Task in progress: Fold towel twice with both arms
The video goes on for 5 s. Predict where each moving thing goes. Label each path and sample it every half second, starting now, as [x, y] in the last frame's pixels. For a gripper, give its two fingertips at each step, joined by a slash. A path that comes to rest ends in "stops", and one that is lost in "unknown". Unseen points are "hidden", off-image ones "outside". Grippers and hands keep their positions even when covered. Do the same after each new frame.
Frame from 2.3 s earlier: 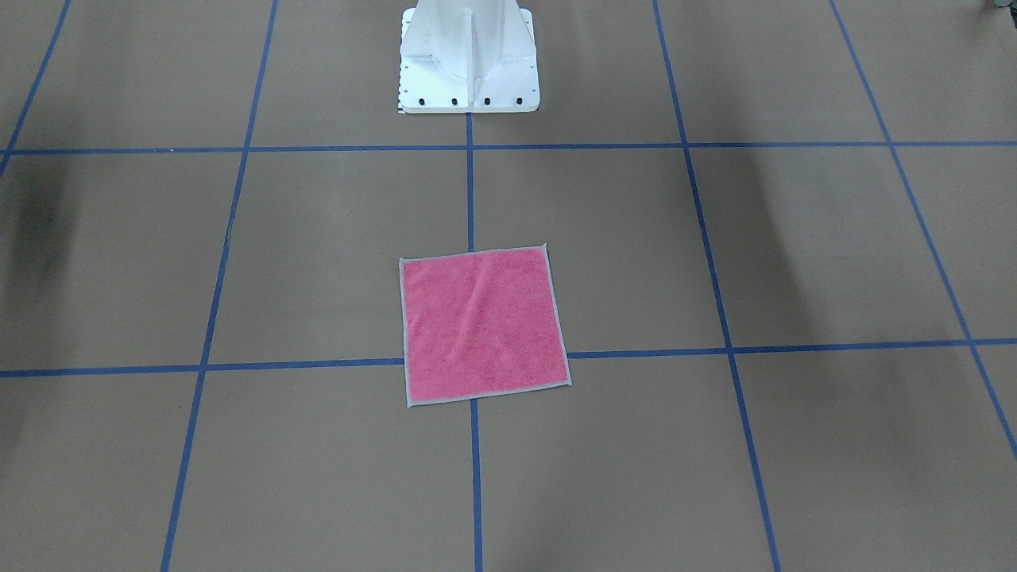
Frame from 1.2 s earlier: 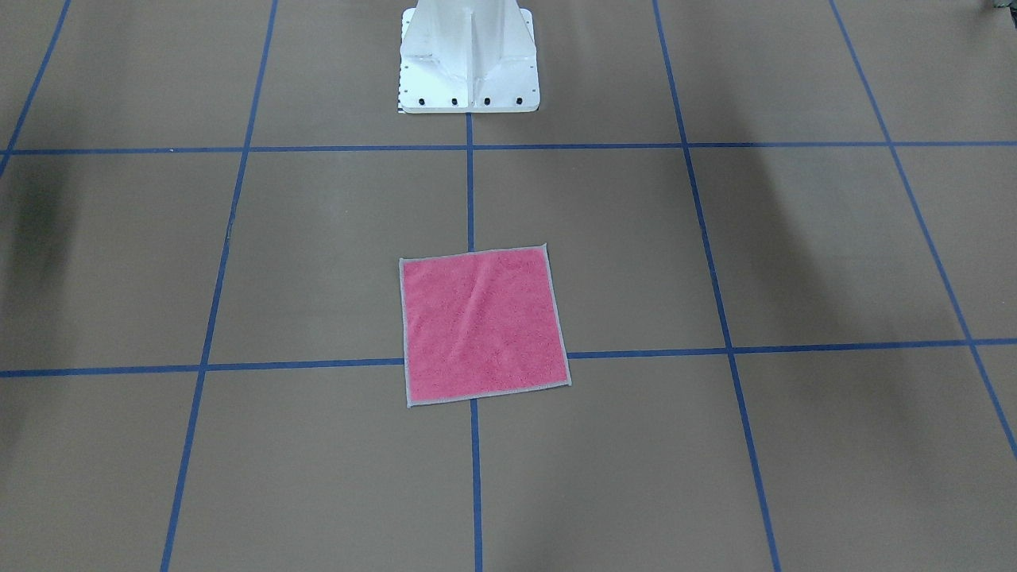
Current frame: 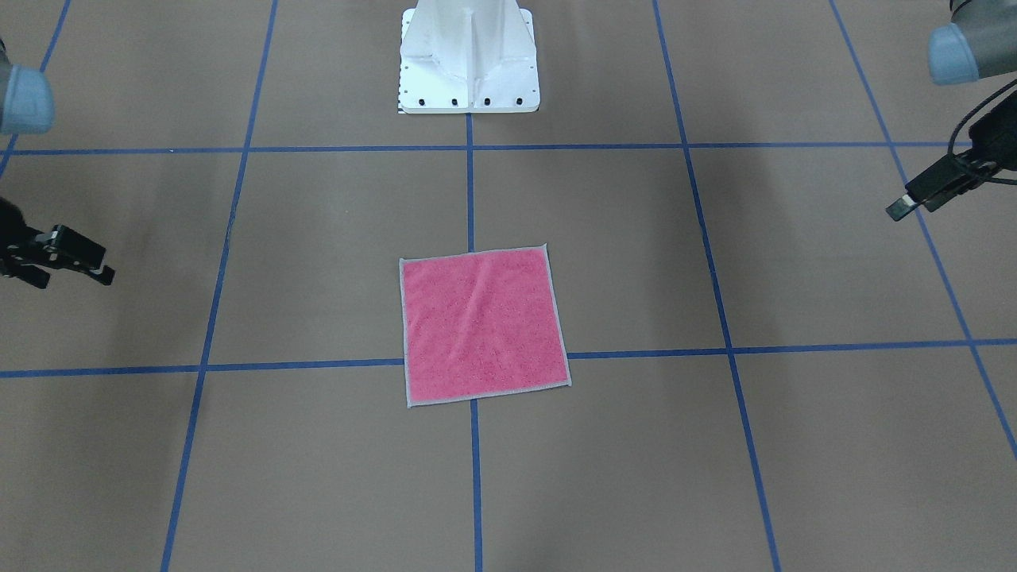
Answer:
robot's left gripper: [924, 210]/[890, 217] [791, 224]/[758, 238] [682, 213]/[646, 231] [598, 204]/[558, 223] [581, 210]/[541, 230] [573, 213]/[533, 234] stops
robot's right gripper: [114, 277]/[55, 280] [265, 267]/[211, 261] [369, 241]/[319, 231] [401, 241]/[355, 227] [422, 255]/[385, 237] [424, 262]/[385, 241] [422, 263]/[389, 244] [417, 264]/[390, 248] [414, 264]/[392, 251] [412, 263]/[396, 253] [405, 257]/[405, 257]

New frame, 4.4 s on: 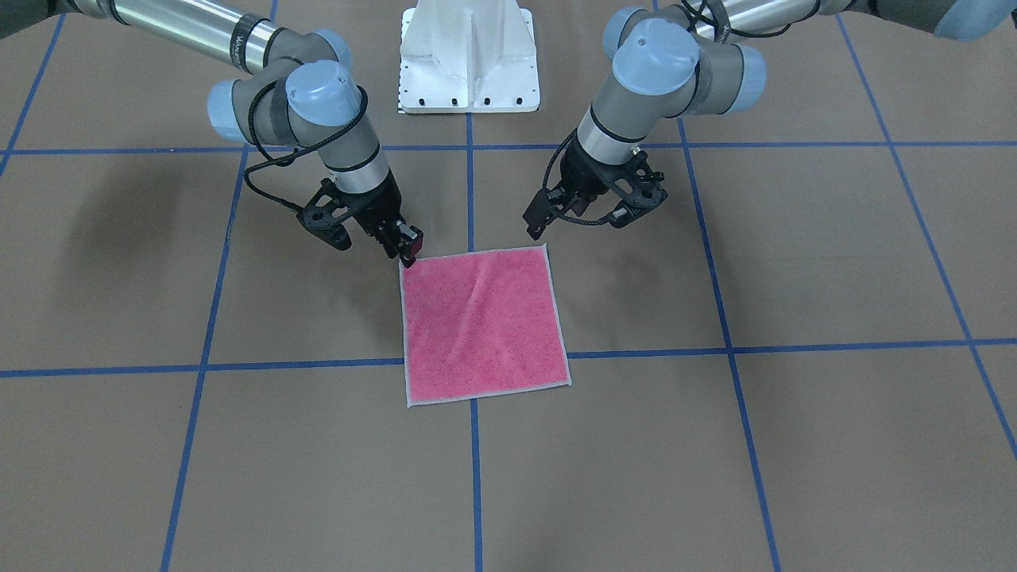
pink and grey towel: [483, 324] [482, 323] [480, 321] [477, 315] [473, 309] stops
robot's left gripper: [573, 215]/[533, 235] [572, 214]/[532, 235] [572, 216]/[531, 237] [568, 217]/[528, 239] [559, 218]/[520, 241] [562, 223]/[524, 246] [555, 225]/[521, 244] [549, 229]/[524, 243] stops
robot's right gripper: [412, 263]/[396, 253] [404, 258]/[404, 258] [403, 250]/[403, 250] [401, 239]/[401, 239] [403, 224]/[403, 224] stops

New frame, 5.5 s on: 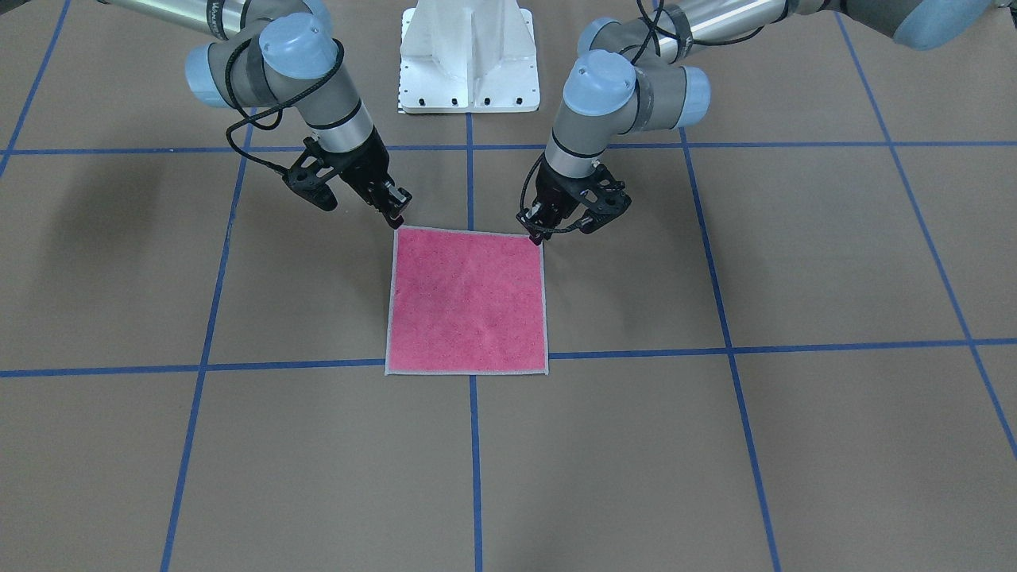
pink and grey towel: [469, 302] [465, 298] [461, 294] [459, 293] [457, 295] [456, 297] [456, 303] [456, 310] [456, 315] stops
robot's left gripper: [544, 237]/[533, 243] [536, 238]/[536, 238] [530, 234]/[530, 234] [519, 221]/[519, 221] [516, 219]/[516, 219] [526, 244]/[526, 244] [528, 274]/[528, 274] [531, 301]/[530, 302] [531, 316]/[531, 316] [532, 326]/[531, 326] [536, 331]/[536, 331]
robot's right gripper: [399, 223]/[399, 223] [398, 224]/[398, 224] [396, 220]/[396, 220] [388, 211]/[388, 211] [388, 211]/[388, 211] [386, 243]/[386, 243] [386, 267]/[386, 267] [377, 287]/[377, 287] [386, 307]/[386, 307] [383, 318]/[383, 318] [384, 323]/[384, 323]

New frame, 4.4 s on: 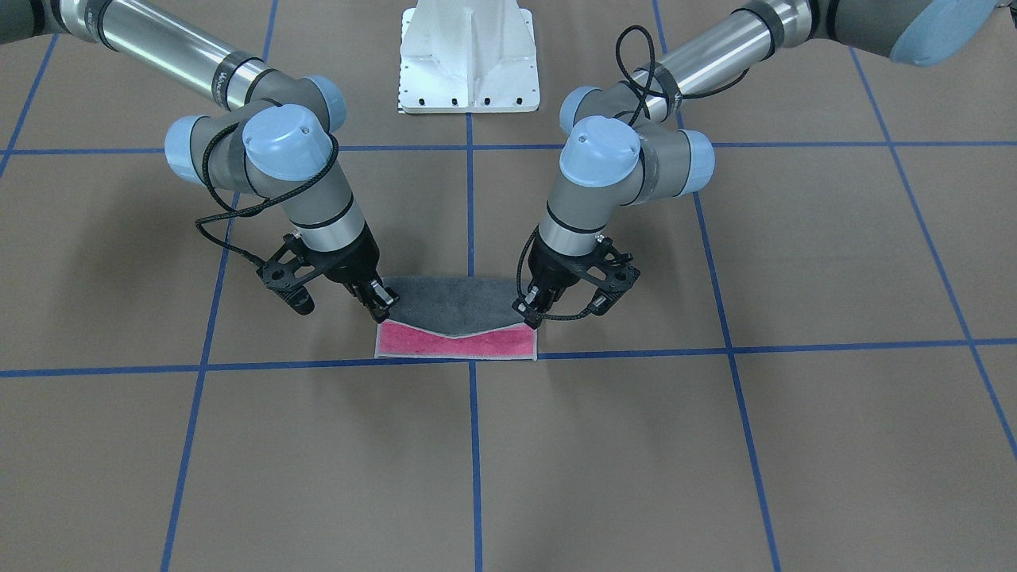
robot's left gripper: [531, 325]/[531, 325] [535, 330]/[535, 330] [538, 334]/[538, 334] [539, 335]/[539, 335] [545, 339]/[539, 344] [560, 330]/[525, 361] stops
robot's right gripper: [383, 316]/[383, 316] [385, 322]/[385, 322] [381, 327]/[381, 327] [381, 327]/[381, 327] [382, 330]/[381, 330] [395, 343]/[373, 324] [400, 318]/[375, 285] [409, 296]/[392, 268] [400, 298]/[389, 278] [394, 292]/[393, 290] [399, 274]/[399, 273]

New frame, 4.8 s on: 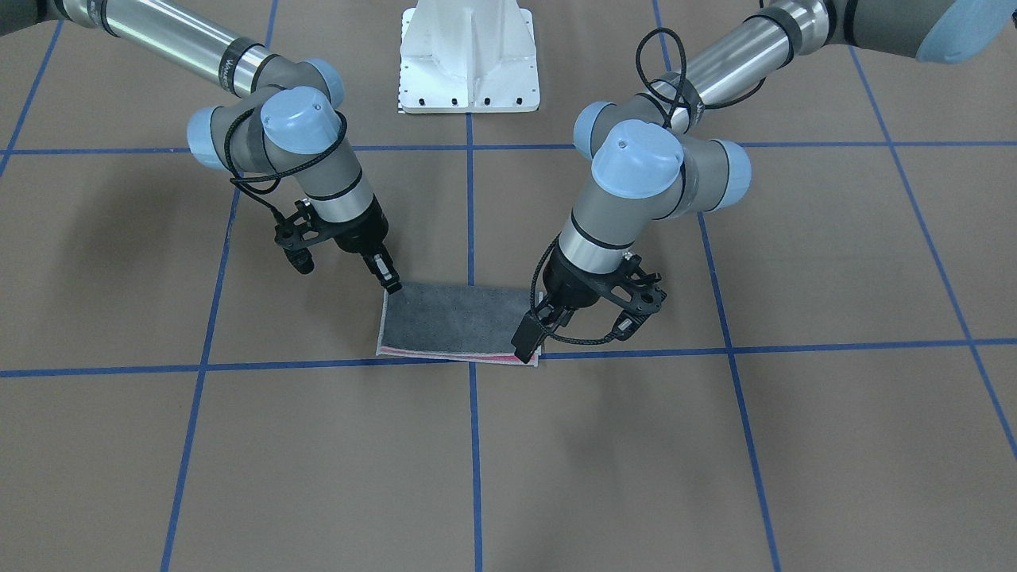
pink and grey towel: [459, 323] [464, 294] [470, 265] [474, 243] stops
robot's left gripper: [558, 325]/[522, 358] [555, 322]/[519, 353] [555, 321]/[519, 353] [554, 320]/[518, 352] [543, 279]/[507, 306] [522, 207]/[490, 224] [507, 163]/[478, 175] [492, 163]/[466, 173] [479, 171]/[454, 181] stops
robot's right gripper: [395, 287]/[395, 287] [416, 233]/[416, 232] [447, 187]/[447, 186] [463, 178]/[461, 176] [450, 209]/[427, 183] [402, 261]/[371, 232] [379, 286]/[346, 257] [369, 291]/[336, 260] [364, 296]/[332, 264] [360, 300]/[328, 268] [359, 304]/[327, 272]

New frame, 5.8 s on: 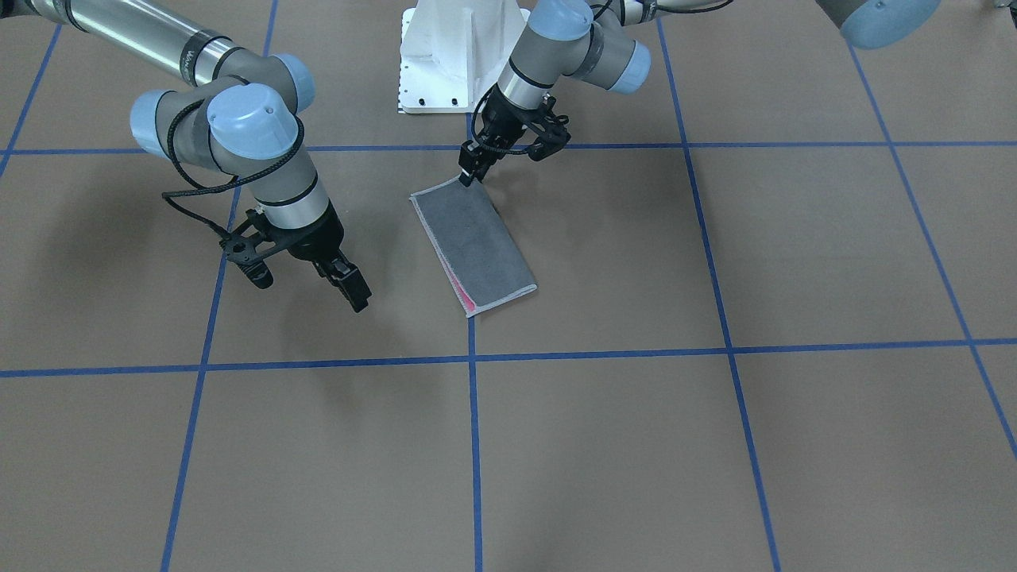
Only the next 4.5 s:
pink and grey towel: [474, 243] [474, 243] [477, 248] [488, 262] [493, 276] [491, 290] [492, 302] [492, 311] [493, 319] [494, 324]
robot's left gripper: [475, 178]/[462, 184] [468, 180]/[466, 181] [463, 179]/[463, 180] [479, 209]/[479, 210] [487, 246]/[487, 246] [485, 276]/[485, 276] [488, 293]/[487, 293] [486, 301]/[486, 301] [485, 326]/[484, 326] [491, 357]/[490, 358]

